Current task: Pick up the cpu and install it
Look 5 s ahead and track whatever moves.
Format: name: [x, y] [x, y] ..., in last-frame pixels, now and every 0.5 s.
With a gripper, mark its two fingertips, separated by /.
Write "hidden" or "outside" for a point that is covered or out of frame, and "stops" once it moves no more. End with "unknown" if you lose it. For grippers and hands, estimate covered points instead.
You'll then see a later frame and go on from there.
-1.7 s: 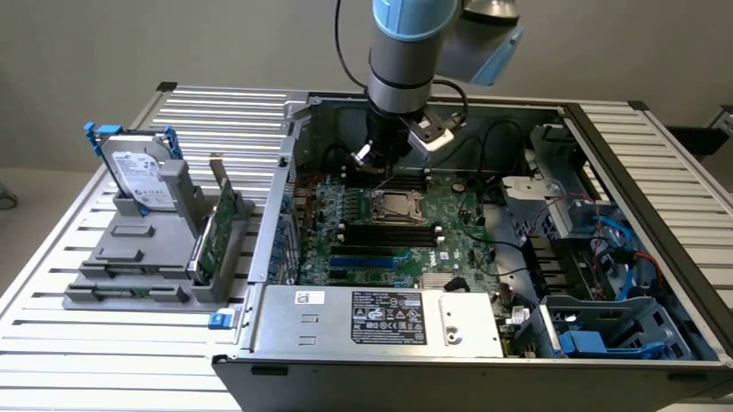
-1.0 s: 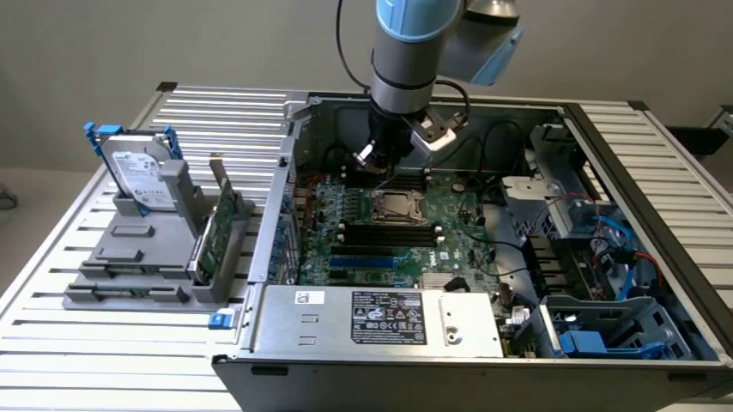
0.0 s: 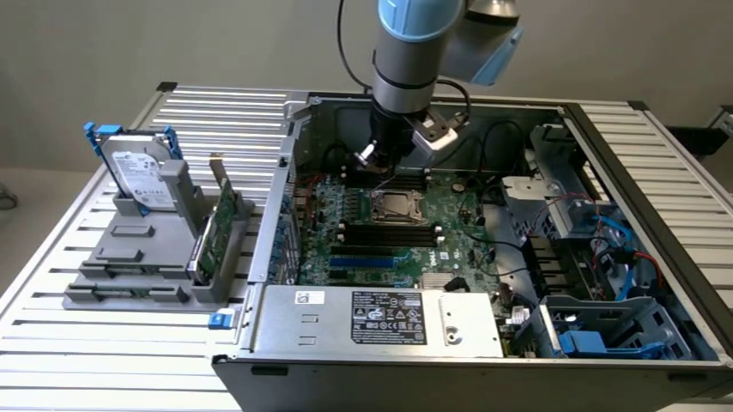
gripper: [386, 175]/[387, 175] [388, 176]/[388, 176] [389, 177]/[389, 177] [389, 178]/[389, 178] [390, 179]/[390, 179] [392, 180]/[392, 180] [394, 182]/[395, 182] [395, 183]/[395, 183] stops

